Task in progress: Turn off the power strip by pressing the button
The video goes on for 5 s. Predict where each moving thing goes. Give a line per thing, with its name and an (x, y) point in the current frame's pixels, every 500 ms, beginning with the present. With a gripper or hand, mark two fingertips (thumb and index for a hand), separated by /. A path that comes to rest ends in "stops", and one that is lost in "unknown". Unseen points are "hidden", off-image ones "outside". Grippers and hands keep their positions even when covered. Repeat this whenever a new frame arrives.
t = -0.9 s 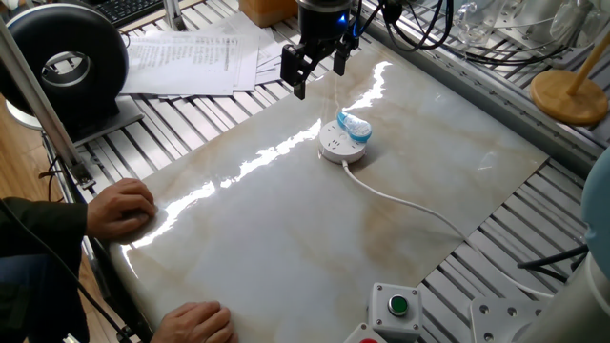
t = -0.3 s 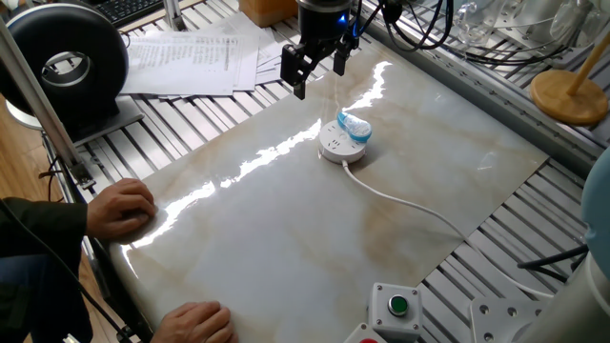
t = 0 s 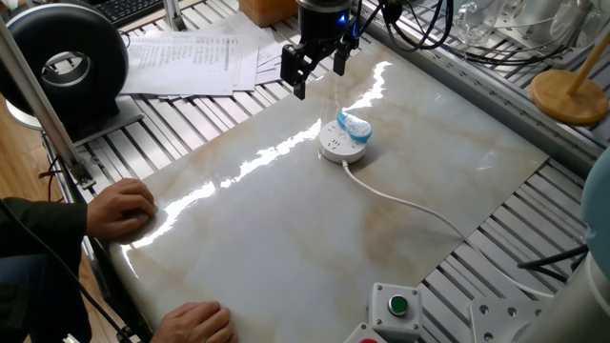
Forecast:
round white power strip with blue plug-in light: (343, 140) (343, 140) (343, 140) (343, 140) (343, 140) (343, 140) (335, 148) (322, 160) (321, 149) (329, 134) (332, 132)
hand on the right: (193, 305)/(218, 305) (193, 305)/(218, 305) (193, 305)/(218, 304) (205, 294)/(230, 293) (261, 241)/(286, 236) (319, 188)/(342, 179) (329, 178)/(346, 173) (325, 187)/(339, 186) (321, 173)/(335, 172) (325, 157)/(339, 155) (316, 161)/(331, 158)
gripper: (299, 95)/(335, 75) (307, 93)/(328, 82) (326, 75)/(326, 75) (333, 64)/(333, 64) (331, 84)/(332, 84) (341, 87)/(341, 86) (359, 80)/(359, 80) (364, 79)/(364, 78) (334, 103)/(335, 103) (314, 123)/(315, 123) (316, 108)/(316, 108)

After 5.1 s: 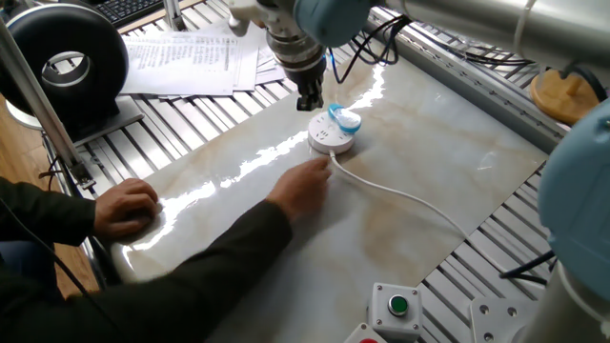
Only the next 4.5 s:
hand on the right: (314, 163)/(329, 159) (235, 217)/(251, 212) (213, 274)/(231, 269) (209, 285)/(228, 280) stops
gripper: (317, 106)/(317, 105) (322, 110)/(322, 110) (326, 116)/(326, 115) (329, 117)/(329, 117) (332, 121)/(332, 121) (334, 124)/(334, 124) (335, 125)/(335, 125) (334, 125)/(334, 125) (333, 127)/(333, 127) (326, 117)/(326, 116)

